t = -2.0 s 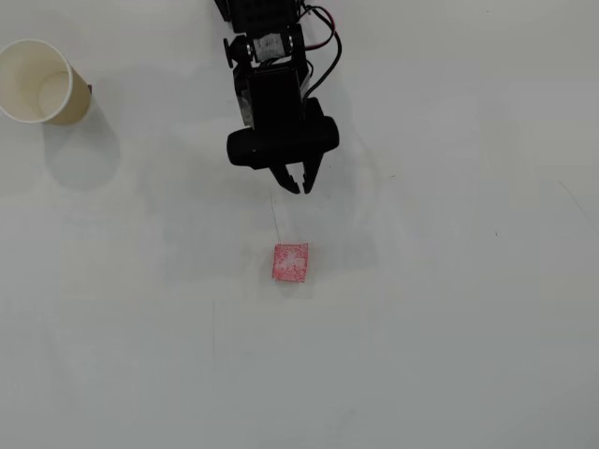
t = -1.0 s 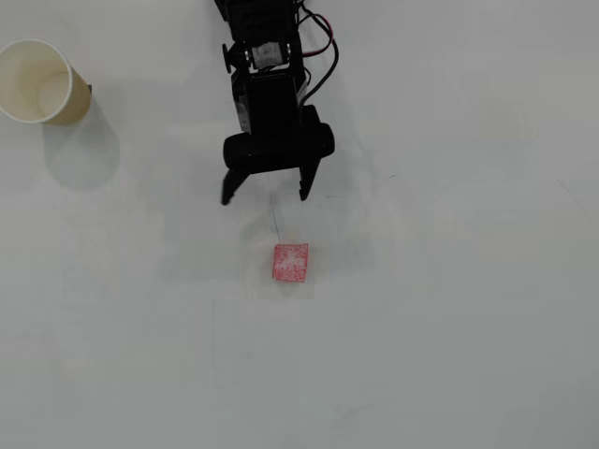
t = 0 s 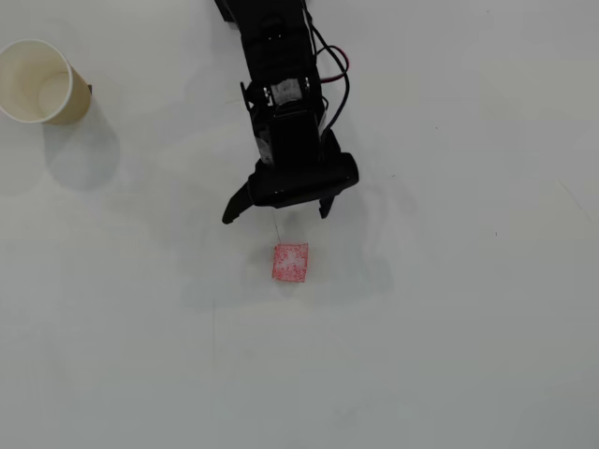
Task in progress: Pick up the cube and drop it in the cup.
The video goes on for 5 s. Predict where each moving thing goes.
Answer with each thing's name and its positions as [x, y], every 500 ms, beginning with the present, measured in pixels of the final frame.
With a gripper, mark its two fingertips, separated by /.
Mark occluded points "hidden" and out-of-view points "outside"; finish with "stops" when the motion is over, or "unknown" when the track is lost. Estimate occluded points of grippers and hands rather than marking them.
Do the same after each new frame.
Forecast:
gripper: [321, 218]/[234, 241] [327, 232]/[242, 256] [315, 245]/[231, 264] [312, 257]/[226, 275] [322, 257]/[236, 278] [314, 265]/[227, 283] [306, 259]/[221, 274] [308, 269]/[222, 285] [315, 270]/[230, 288] [314, 269]/[229, 286] [310, 273]/[247, 285]

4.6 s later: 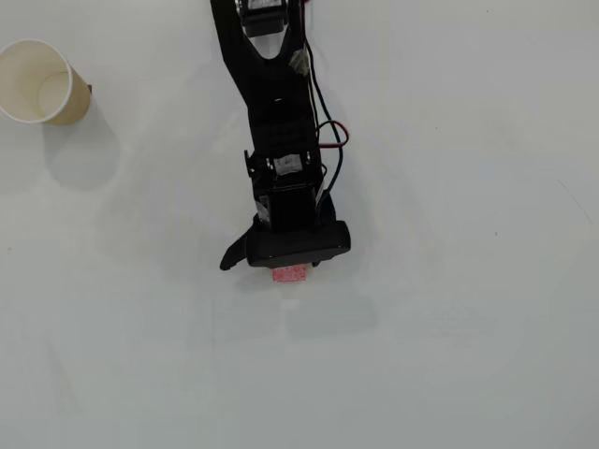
red speckled cube: [289, 263] [289, 263] [290, 264] [291, 264] [290, 265] [280, 267] [260, 258] [209, 228] [129, 185] [50, 125] [4, 57]
gripper: [313, 270]/[230, 286] [310, 272]/[253, 283] [307, 265]/[281, 270] [304, 266]/[284, 269] [304, 266]/[286, 269] [304, 281]/[286, 284] [276, 271]/[256, 272] [236, 252]/[216, 251] [137, 211]/[116, 203] [56, 157]/[38, 144] outside

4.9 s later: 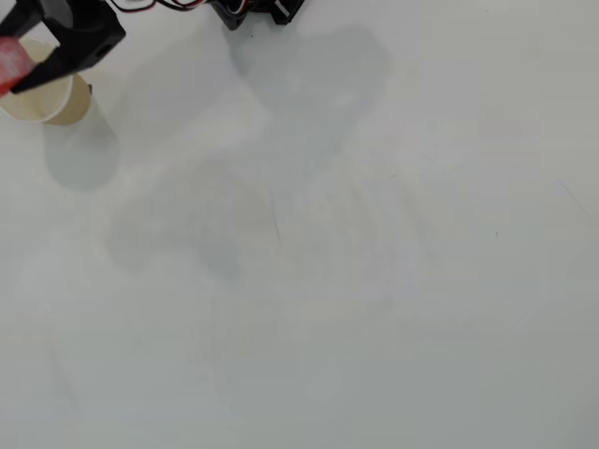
red speckled cube: [5, 65] [0, 24] [0, 20] [3, 13] [17, 25] [28, 30] [36, 35] [42, 56] [28, 63] [11, 65] [16, 73]
gripper: outside outside outside outside [23, 55]/[11, 36] [33, 54]/[21, 36] [38, 55]/[27, 37] [51, 72]/[39, 56] [39, 81]/[27, 65] [18, 84]/[6, 67] [24, 91]/[11, 75]

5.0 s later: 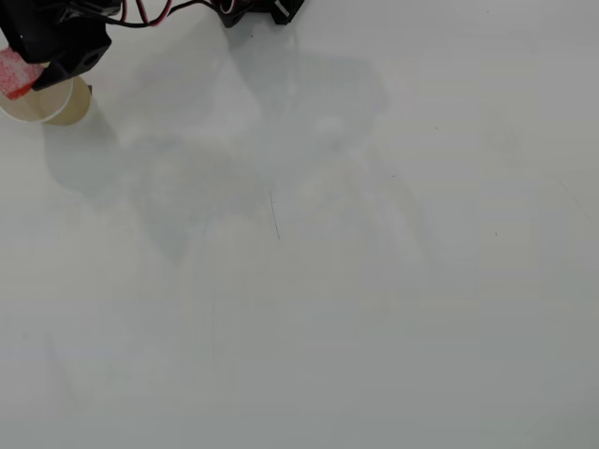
red speckled cube: [16, 73] [8, 71] [32, 85] [48, 95] stops
gripper: [24, 91]/[11, 75] [20, 92]/[7, 75] [8, 93]/outside [9, 92]/outside [10, 92]/outside [9, 92]/[3, 84] [30, 115]/[30, 115] [139, 178]/[139, 178] [225, 165]/[225, 165] [245, 148]/[245, 148] [248, 130]/[248, 130]

